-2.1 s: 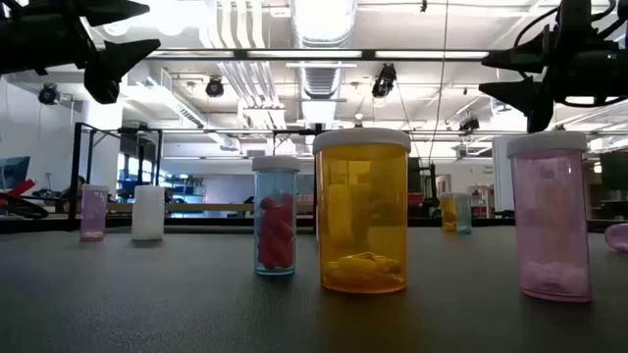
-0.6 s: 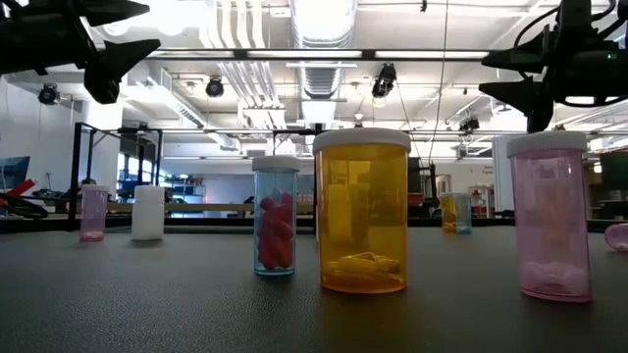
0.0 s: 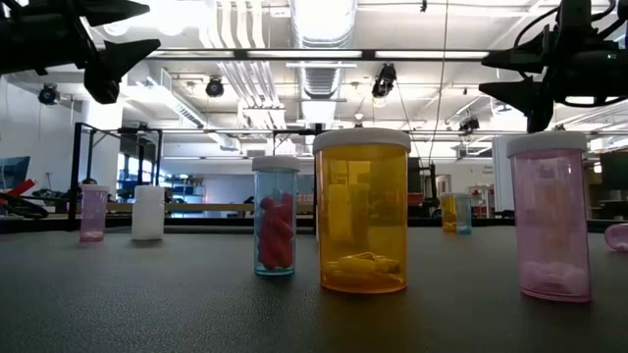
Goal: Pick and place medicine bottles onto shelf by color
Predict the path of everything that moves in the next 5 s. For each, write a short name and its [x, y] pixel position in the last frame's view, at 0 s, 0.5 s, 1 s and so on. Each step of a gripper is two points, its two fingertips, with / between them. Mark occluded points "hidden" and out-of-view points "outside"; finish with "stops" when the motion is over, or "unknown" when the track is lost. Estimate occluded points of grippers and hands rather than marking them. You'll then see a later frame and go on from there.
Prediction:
right gripper: [481, 62]/[478, 87] [481, 62]/[478, 87] [487, 43]/[482, 72] [494, 8]/[485, 36] [470, 14]/[474, 34] [451, 66]/[473, 79] [448, 123]/[479, 125] [436, 158]/[472, 155] [434, 179]/[481, 175] [435, 202]/[475, 201] [431, 200]/[461, 199]

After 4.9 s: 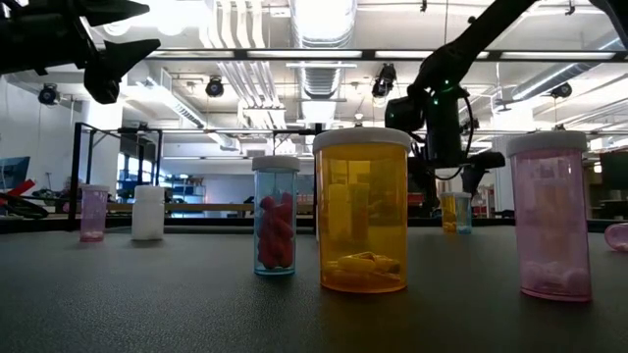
small amber pill bottle: [449, 213] [431, 184] [410, 148] [371, 96] [325, 85] [301, 95] [293, 168] [298, 201] [302, 212] stops
right gripper: [435, 205]/[465, 204] [418, 178]/[446, 178] [397, 144]/[423, 145] [359, 92]/[383, 93] [312, 79]/[339, 83] [287, 88]/[315, 97] [274, 163]/[307, 170] [274, 194]/[317, 198] [278, 173]/[337, 176] [309, 140]/[364, 143] [360, 169]/[412, 171]

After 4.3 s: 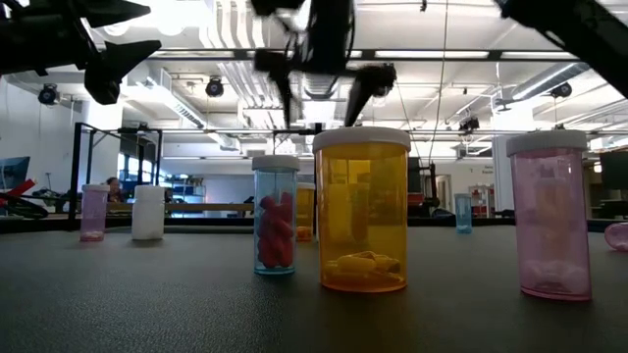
small blue pill bottle: [463, 214] [463, 214] [463, 214] [463, 214] [462, 214] [435, 197] hidden hidden hidden hidden hidden
right gripper: [289, 128]/[345, 132] [340, 157]/[393, 160] [391, 186]/[440, 187] [442, 215]/[488, 215] [449, 215]/[473, 215] [426, 199]/[444, 199] [381, 193]/[402, 194] [346, 208]/[369, 210] [329, 218]/[361, 220] [329, 197]/[374, 199] [362, 127]/[402, 134]

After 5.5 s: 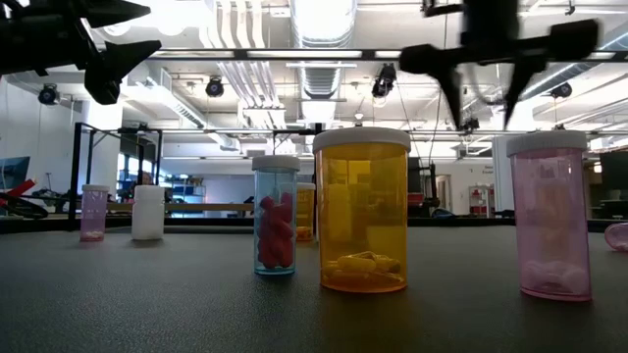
amber bottle with orange pills: [551, 217] [551, 217] [551, 217] [551, 217] [551, 217] [551, 217] [548, 217] [513, 212] [457, 203] [429, 183] [401, 164]
right gripper: [458, 130]/[504, 130] [532, 137]/[585, 134] [543, 149]/[598, 147] [532, 163]/[586, 163] [515, 176]/[574, 178] [507, 198]/[582, 199] [509, 208]/[574, 208] [483, 207]/[533, 208] [435, 207]/[477, 209] [408, 185]/[448, 187] [382, 163]/[420, 164]

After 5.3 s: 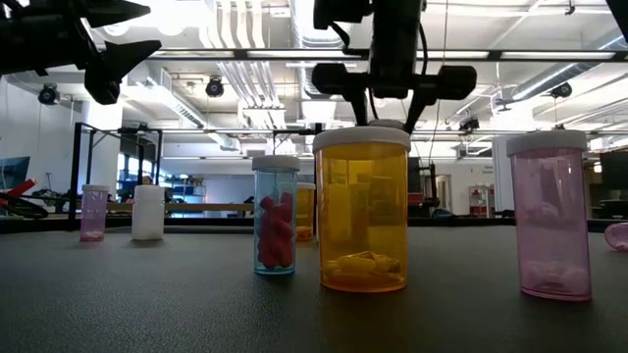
amber bottle with orange pills: [385, 152] [362, 127] [336, 132] [308, 159] [285, 184] [281, 209] [276, 212] stops
right gripper: [366, 150]/[402, 151] [341, 128]/[378, 133] [315, 134]/[352, 139] [287, 159]/[324, 160] [263, 184]/[302, 180] [256, 205]/[298, 200] [249, 203]/[296, 198] [272, 158]/[321, 162] [298, 121]/[347, 130] [313, 108]/[361, 121] [298, 90]/[352, 115]

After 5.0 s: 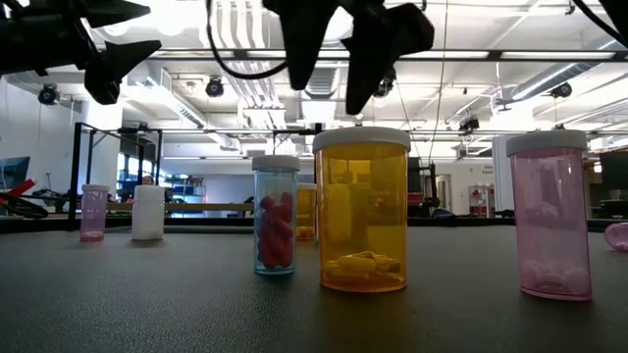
blue bottle with red pills: [275, 215] [275, 215] [275, 215] [275, 215] [274, 213] [275, 212] [300, 213] [301, 203] [301, 194] [298, 193] [293, 191]
right gripper: [298, 90]/[352, 115] [258, 109]/[318, 137] [237, 134]/[304, 170] [246, 195]/[304, 211] [242, 195]/[289, 204] [245, 196]/[290, 204] [269, 208]/[312, 206] [274, 200]/[312, 198] [280, 191]/[312, 189] [278, 189]/[311, 186] [275, 185]/[306, 181]

